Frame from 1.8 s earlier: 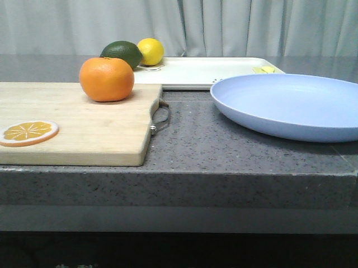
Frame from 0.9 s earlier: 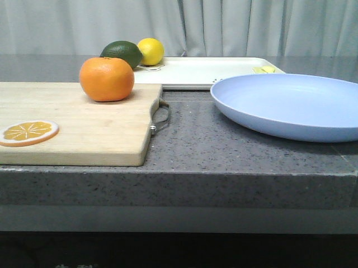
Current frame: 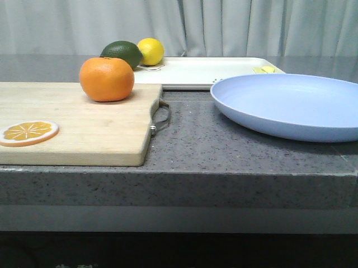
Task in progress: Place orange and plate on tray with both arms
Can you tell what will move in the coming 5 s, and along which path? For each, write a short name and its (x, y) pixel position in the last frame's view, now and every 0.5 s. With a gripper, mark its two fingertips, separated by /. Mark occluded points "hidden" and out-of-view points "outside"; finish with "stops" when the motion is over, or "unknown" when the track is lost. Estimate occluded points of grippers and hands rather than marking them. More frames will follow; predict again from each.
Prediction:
whole orange: (107, 79) (107, 79) (107, 79) (107, 79) (107, 79) (107, 79) (107, 79) (113, 77) (194, 55) (248, 76) (281, 89)
left black gripper: outside outside outside outside outside (66, 45)/(120, 54) (78, 63)/(130, 77) (90, 70)/(140, 84) (172, 47)/(223, 61) (225, 69)/(281, 83) (255, 61)/(320, 74)

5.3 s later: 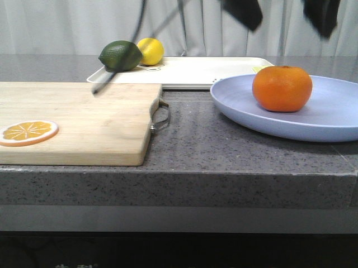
whole orange: (282, 89) (282, 89) (282, 89) (282, 89) (282, 89) (278, 92) (273, 89) (248, 63) (196, 26) (180, 49) (175, 58)
light blue plate: (303, 107) (303, 107) (303, 107) (303, 107) (303, 107) (300, 109) (295, 104) (269, 78) (215, 41) (196, 59) (192, 68)
right black gripper: outside outside outside outside outside outside outside outside (273, 41)/(280, 47) (246, 55)/(255, 61) (241, 50)/(261, 57)

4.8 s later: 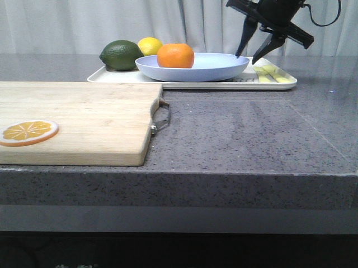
right black gripper: (237, 58)/(253, 64) (248, 38)/(274, 46) outside outside outside outside outside outside outside outside outside

